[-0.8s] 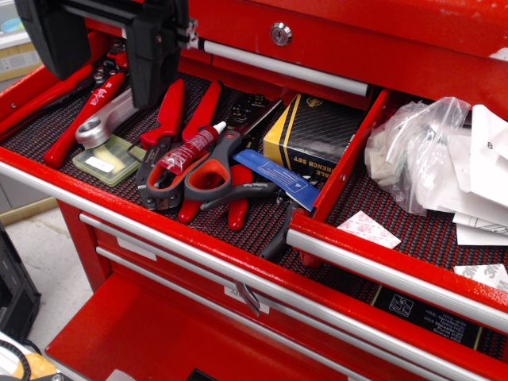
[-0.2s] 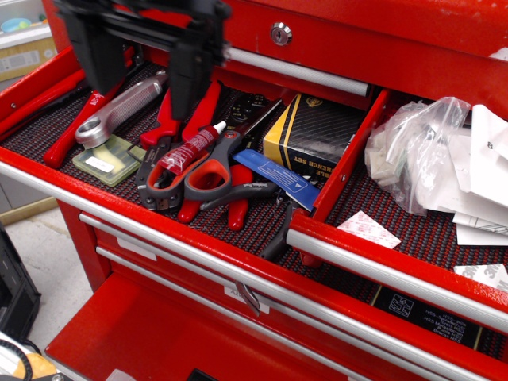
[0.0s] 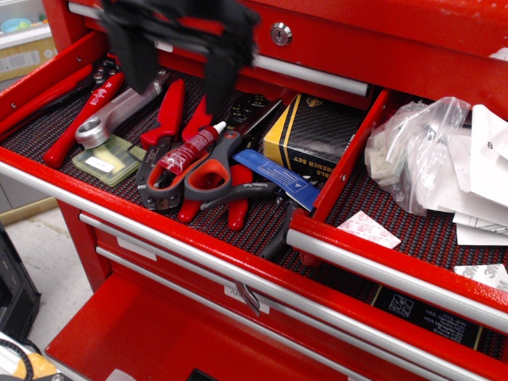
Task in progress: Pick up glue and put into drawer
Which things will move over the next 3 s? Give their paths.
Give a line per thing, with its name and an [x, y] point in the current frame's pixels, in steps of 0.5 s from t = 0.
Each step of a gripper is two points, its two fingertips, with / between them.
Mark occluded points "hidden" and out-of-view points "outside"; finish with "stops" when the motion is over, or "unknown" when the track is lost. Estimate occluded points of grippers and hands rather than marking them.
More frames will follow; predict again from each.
red glue tube with white tip: [189, 149] [189, 149] [189, 149] [189, 149] [189, 150] [190, 160] [236, 152]
gray and red scissors: [206, 164] [206, 164] [206, 164] [206, 164] [206, 164] [209, 171] [211, 178]
black gripper: [141, 90]/[215, 115] [151, 102]/[214, 123] [159, 117]/[212, 135] [166, 129]/[212, 144] [177, 140]/[214, 151] [186, 152]/[213, 162] [235, 142]/[257, 151]

